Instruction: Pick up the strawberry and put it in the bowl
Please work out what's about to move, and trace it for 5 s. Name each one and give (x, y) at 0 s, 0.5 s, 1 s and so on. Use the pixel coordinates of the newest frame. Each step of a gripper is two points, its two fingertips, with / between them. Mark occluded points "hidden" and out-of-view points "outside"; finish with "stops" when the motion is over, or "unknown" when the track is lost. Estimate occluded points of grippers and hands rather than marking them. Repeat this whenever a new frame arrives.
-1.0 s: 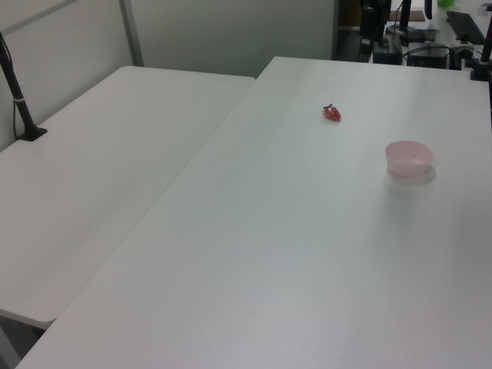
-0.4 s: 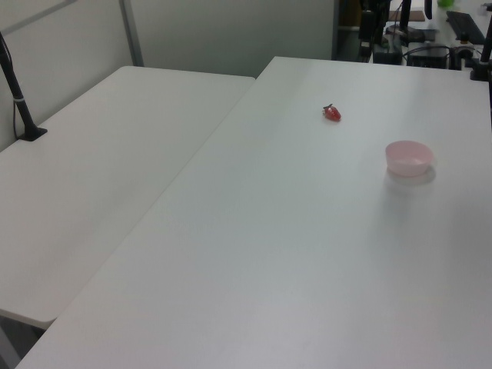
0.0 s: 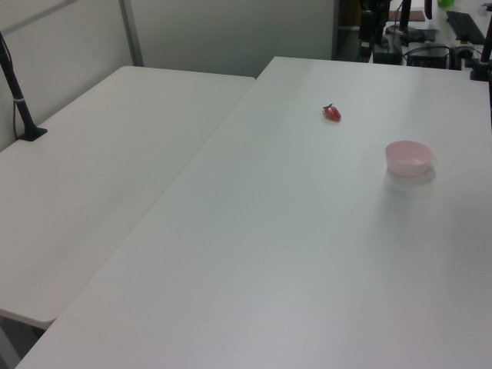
red strawberry: (332, 113) (332, 113) (332, 113) (332, 113) (332, 113) (332, 113) (332, 113) (332, 113) (329, 114) (351, 98) (394, 107)
gripper: (377, 45)/(366, 57) (377, 45)/(366, 57) (377, 45)/(366, 57) (382, 38)/(370, 50) (365, 43)/(352, 56) (347, 82)/(329, 94) (352, 95)/(332, 105) (345, 108)/(326, 117) (331, 114)/(322, 118) (349, 100)/(341, 104) (408, 97)/(404, 103)

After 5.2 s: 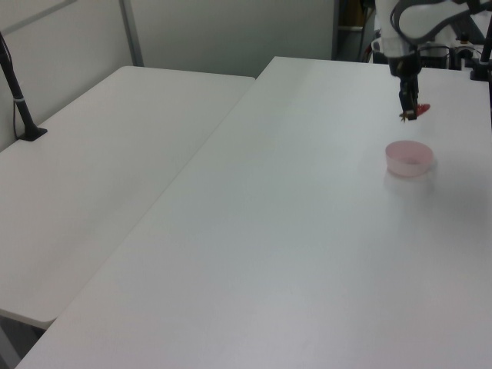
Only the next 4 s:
red strawberry: (416, 111) (415, 136) (408, 156) stops
gripper: (415, 113)/(414, 120) (416, 138)/(414, 145) (414, 142)/(412, 158) (406, 102)/(401, 118) (384, 48)/(373, 58) (365, 38)/(351, 47) (364, 38)/(350, 48) (359, 39)/(346, 49) (371, 34)/(359, 44)

